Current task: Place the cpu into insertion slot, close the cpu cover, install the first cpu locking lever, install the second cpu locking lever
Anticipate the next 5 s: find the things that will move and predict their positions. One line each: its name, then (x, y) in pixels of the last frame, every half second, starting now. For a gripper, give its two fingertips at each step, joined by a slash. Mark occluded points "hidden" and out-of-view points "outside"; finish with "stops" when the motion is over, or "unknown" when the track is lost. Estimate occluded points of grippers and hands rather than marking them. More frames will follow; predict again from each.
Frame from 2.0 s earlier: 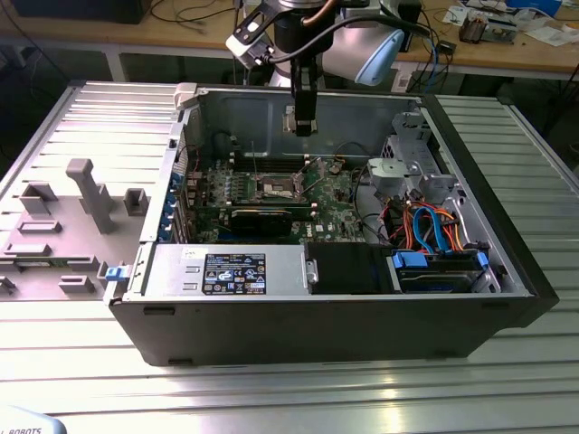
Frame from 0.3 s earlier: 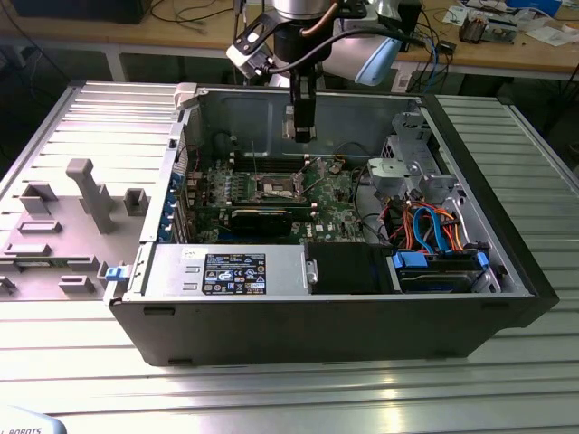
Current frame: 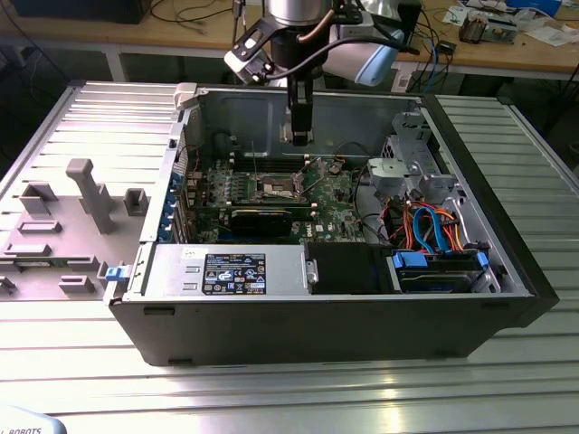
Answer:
square silver CPU: (297, 134) (292, 136) (289, 137) (289, 137) (289, 137) (287, 141) (287, 143) (287, 145) stops
gripper: (299, 144)/(298, 126) (292, 146)/(291, 128) (291, 147)/(290, 129) (291, 147)/(290, 129) (291, 147)/(290, 129) (289, 150)/(288, 132) (289, 154)/(287, 137) stops

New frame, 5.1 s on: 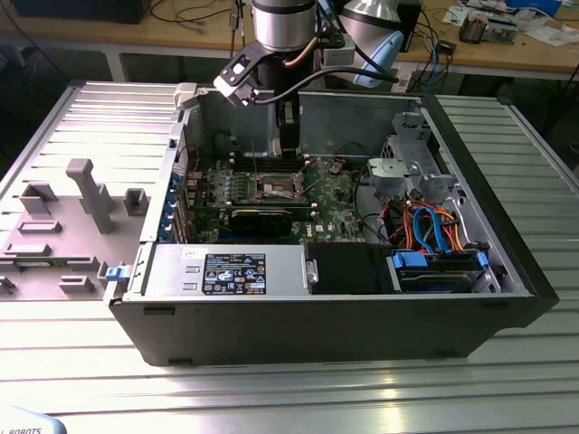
square silver CPU: (287, 148) (287, 149) (287, 150) (287, 150) (287, 150) (287, 153) (287, 156) (287, 156) (286, 159) stops
gripper: (288, 158)/(286, 140) (288, 159)/(286, 141) (288, 159)/(286, 142) (288, 160)/(286, 142) (288, 160)/(286, 142) (288, 163)/(286, 145) (288, 164)/(286, 147) (288, 165)/(286, 147) (288, 165)/(286, 147) (287, 172)/(286, 155) (287, 173)/(286, 155)

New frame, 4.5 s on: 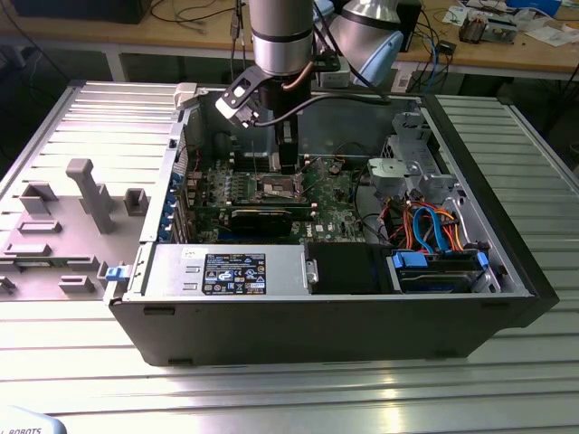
square silver CPU: (286, 164) (286, 164) (286, 164) (285, 165) (282, 168) (281, 170) (281, 171) (281, 172) (281, 174) stops
gripper: (287, 172)/(286, 155) (287, 173)/(286, 155) (287, 173)/(286, 155) (287, 174)/(286, 156) (283, 177)/(282, 160) (283, 178)/(281, 160) (283, 178)/(281, 160) (283, 178)/(281, 160) (282, 185)/(281, 167) stops

